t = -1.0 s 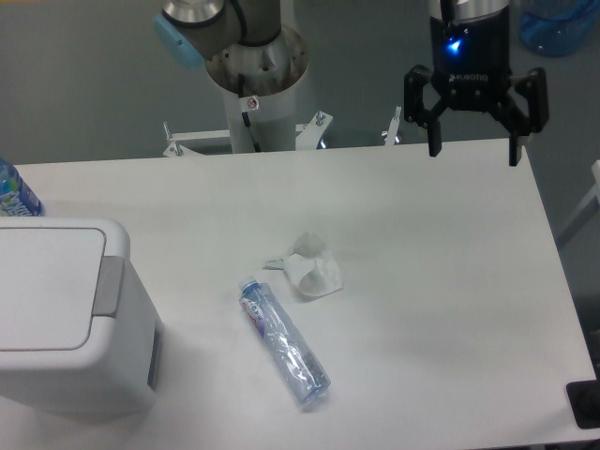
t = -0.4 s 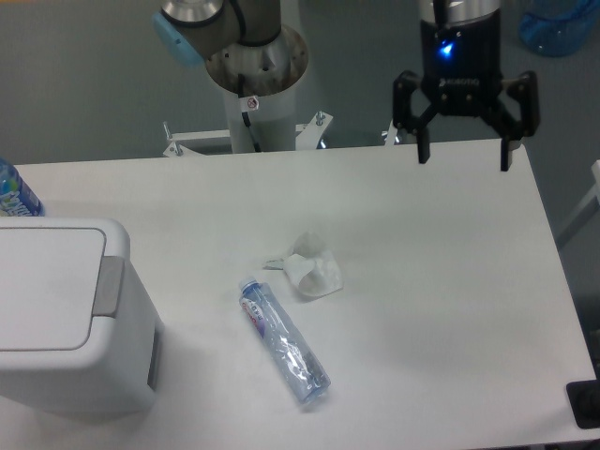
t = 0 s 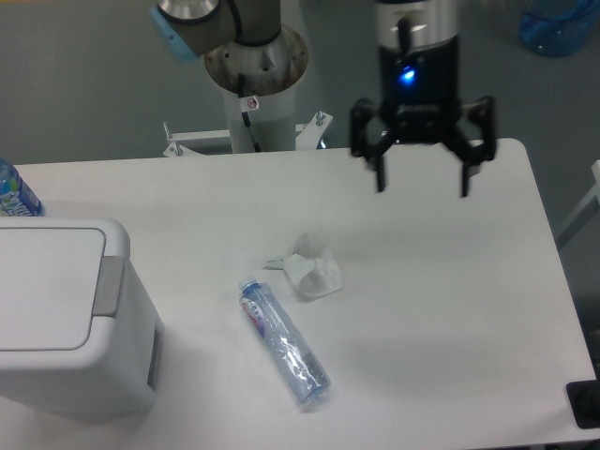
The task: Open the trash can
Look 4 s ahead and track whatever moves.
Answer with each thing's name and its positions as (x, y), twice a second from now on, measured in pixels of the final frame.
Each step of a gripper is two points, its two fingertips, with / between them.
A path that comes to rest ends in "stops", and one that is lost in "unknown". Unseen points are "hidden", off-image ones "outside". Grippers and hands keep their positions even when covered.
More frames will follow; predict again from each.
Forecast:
gripper: (465, 191)/(388, 188) (381, 238)/(304, 234) (300, 272)/(223, 269) (236, 290)/(160, 287) (210, 298)/(134, 293) (197, 301)/(122, 295) (190, 301)/(115, 294) (190, 301)/(117, 294) (205, 303)/(126, 300)

